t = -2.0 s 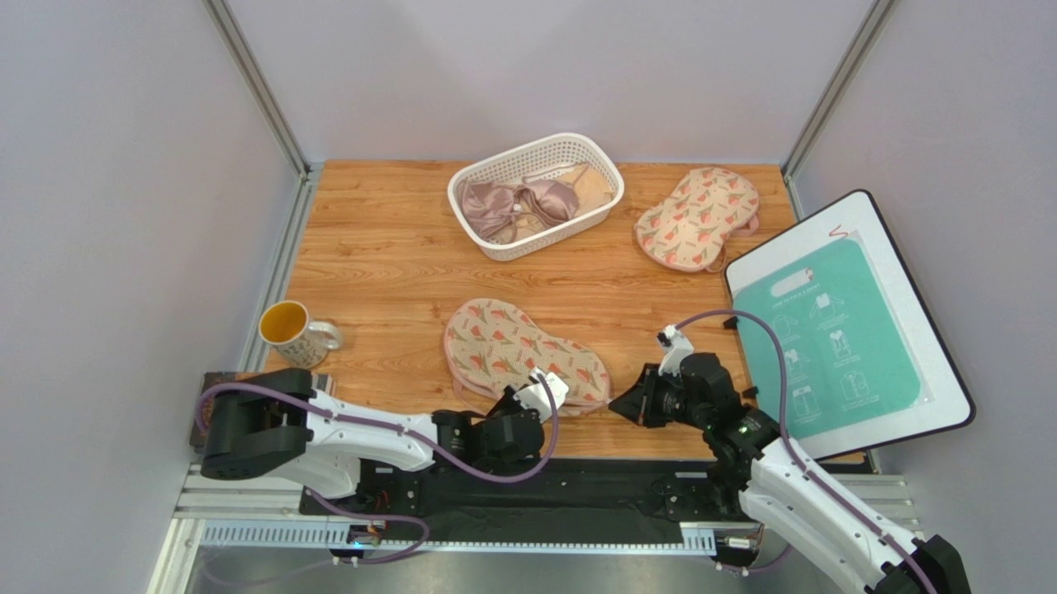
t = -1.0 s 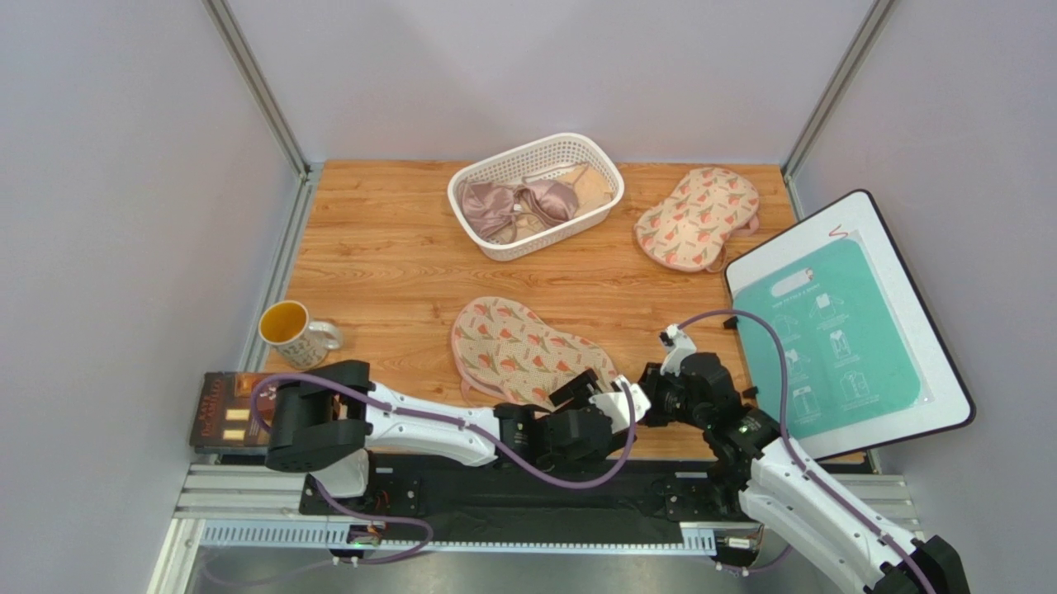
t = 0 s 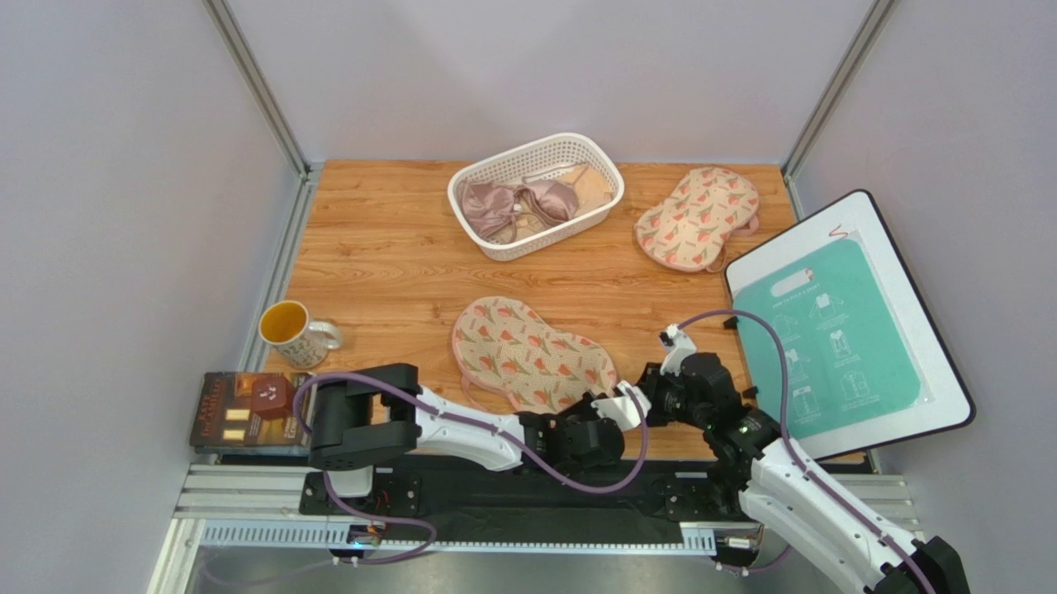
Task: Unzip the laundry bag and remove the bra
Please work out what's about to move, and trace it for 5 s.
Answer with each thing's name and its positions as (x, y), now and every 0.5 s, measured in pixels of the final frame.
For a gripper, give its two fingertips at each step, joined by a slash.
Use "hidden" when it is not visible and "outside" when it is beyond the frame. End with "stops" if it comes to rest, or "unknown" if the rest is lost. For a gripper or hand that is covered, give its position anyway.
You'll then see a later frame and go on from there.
floral mesh laundry bag: (530, 356) (527, 352) (538, 345) (538, 346) (555, 350) (555, 350) (555, 350) (556, 345) (561, 343) (553, 348) (538, 350)
robot's left gripper: (590, 406)/(590, 406) (572, 409)/(572, 409) (546, 409)/(546, 409) (527, 406)/(527, 406) (515, 386)/(535, 406) (585, 399)/(601, 424) (593, 405)/(607, 429) (592, 411)/(592, 411) (568, 409)/(568, 409) (561, 414)/(561, 414) (565, 419)/(570, 424)
robot's right gripper: (615, 403)/(615, 403) (612, 404)/(612, 404) (611, 403)/(611, 403) (609, 403)/(609, 403) (615, 403)/(615, 403) (615, 404)/(615, 404) (615, 404)/(615, 404) (615, 403)/(615, 403) (609, 405)/(609, 405) (605, 406)/(605, 406) (606, 393)/(637, 392)

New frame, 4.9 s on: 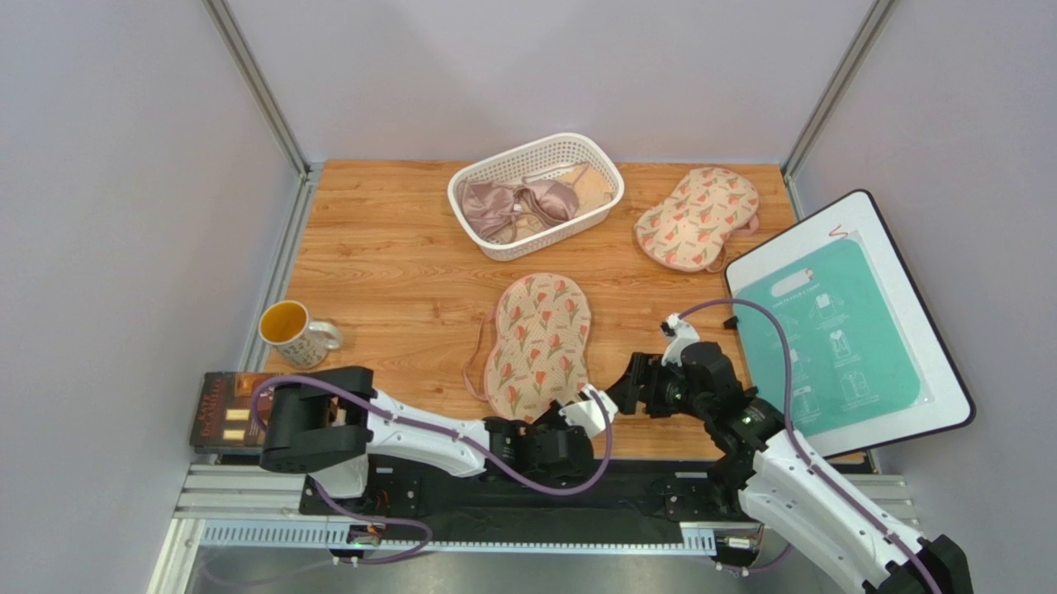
floral mesh laundry bag: (538, 350) (538, 353) (540, 355) (540, 355) (540, 355) (540, 355) (543, 353) (552, 355) (562, 357) (570, 358) (573, 358)
robot's left gripper: (564, 422)/(564, 422) (560, 393)/(592, 426) (465, 354)/(503, 365) (466, 390)/(492, 393) (480, 387)/(503, 388) (496, 387)/(496, 387) (516, 344)/(516, 344) (582, 366)/(582, 366) (626, 381)/(626, 381) (644, 391)/(644, 391) (647, 380)/(665, 404)
robot's right gripper: (604, 395)/(634, 394) (610, 392)/(643, 391) (611, 391)/(643, 390) (611, 391)/(643, 390) (611, 390)/(643, 389) (611, 390)/(643, 389) (613, 386)/(646, 385) (627, 373)/(660, 374) (636, 371)/(670, 375) (655, 367)/(690, 375) (661, 376)/(698, 385)

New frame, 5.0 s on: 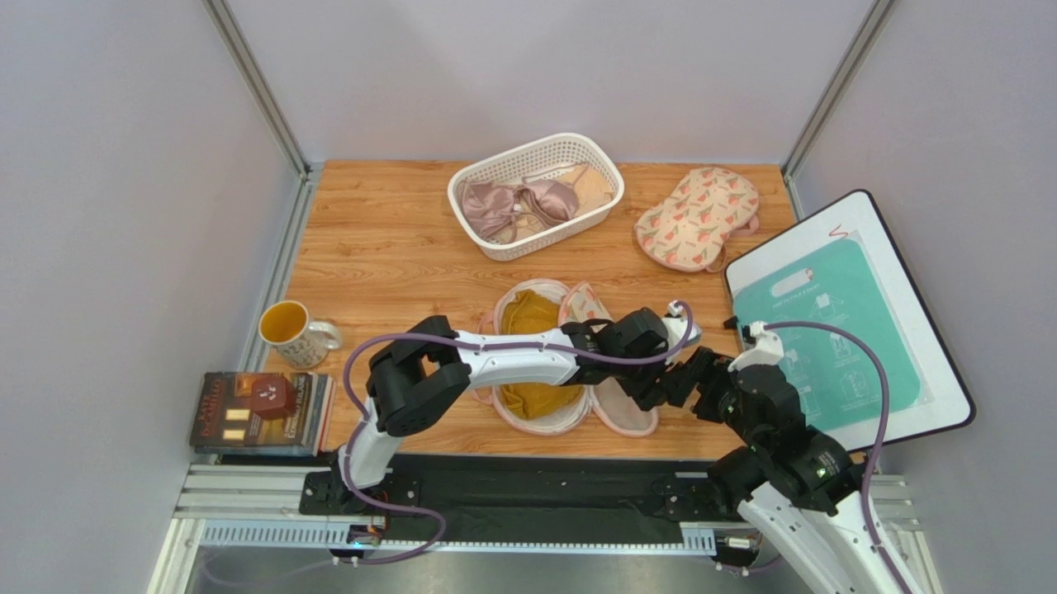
floral mesh laundry bag: (573, 358) (580, 356) (583, 355) (591, 356) stops
mustard yellow bra: (538, 355) (538, 355) (538, 355) (538, 355) (538, 355) (538, 355) (538, 355) (540, 354) (544, 349) (533, 324) (499, 251)
robot's left gripper: (647, 380)/(665, 404) (661, 390)/(675, 422) (668, 393)/(679, 426) (638, 366)/(655, 400) (572, 322)/(602, 348) (436, 304)/(480, 316) (458, 338)/(495, 354) (515, 365)/(547, 389) (535, 370)/(546, 379) (527, 352)/(527, 352) (490, 264)/(490, 264)
robot's right gripper: (661, 376)/(698, 385) (659, 374)/(695, 380) (658, 376)/(694, 381) (655, 372)/(689, 375) (650, 368)/(684, 370) (609, 360)/(640, 361) (565, 365)/(600, 360) (579, 354)/(614, 352) (589, 358)/(624, 356) (596, 365)/(632, 363) (603, 372)/(638, 372)

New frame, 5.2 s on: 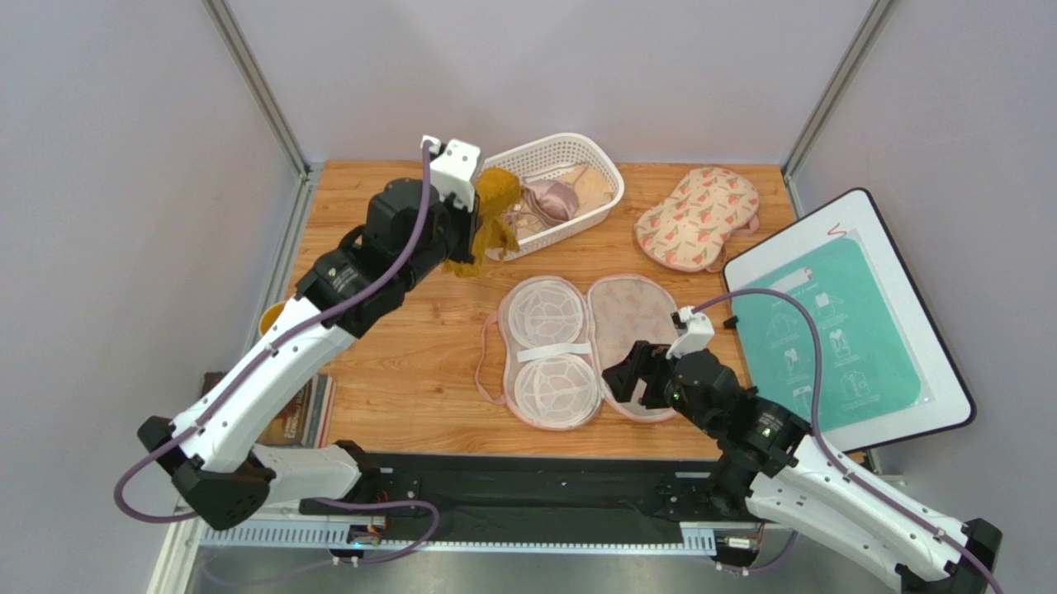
floral mesh laundry bag: (596, 351) (596, 351) (596, 351) (596, 351) (596, 351) (596, 351) (596, 351) (596, 351) (596, 350) (592, 344) (572, 349)
mustard yellow bra: (484, 219) (505, 166) (517, 162) (514, 191) stops
robot's left gripper: (481, 220)/(481, 220) (497, 133)/(497, 133) (500, 137)/(535, 149) (494, 167)/(533, 178) (458, 228)/(502, 240) (417, 334)/(459, 343) (414, 337)/(456, 344) (414, 338)/(456, 344) (414, 341)/(456, 348) (421, 348)/(463, 357) (420, 348)/(462, 357)
robot's right gripper: (604, 373)/(640, 372) (607, 373)/(643, 373) (602, 382)/(638, 381) (599, 381)/(635, 380) (611, 363)/(649, 365) (656, 336)/(694, 352) (675, 365)/(709, 390) (679, 371)/(707, 393) (691, 380)/(691, 380) (685, 340)/(685, 340) (630, 341)/(630, 341)

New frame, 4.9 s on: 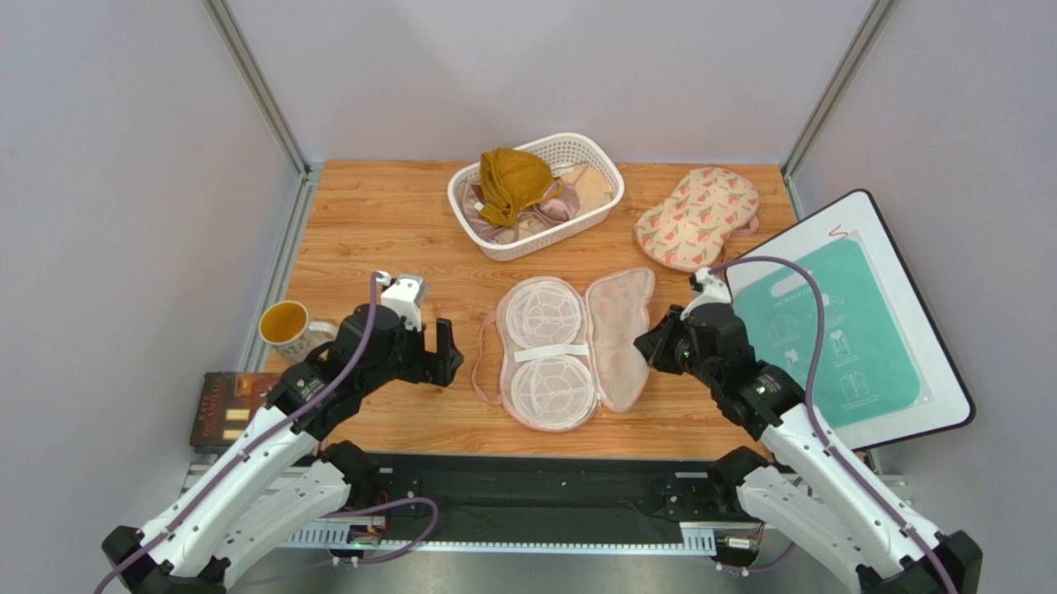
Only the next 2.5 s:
floral mesh laundry bag: (576, 350) (557, 348) (550, 348) (543, 355) stops
robot's right gripper: (640, 341)/(640, 341) (592, 346)/(592, 346) (546, 364)/(546, 364) (518, 377)/(518, 377) (486, 386)/(531, 372) (551, 352)/(598, 346)

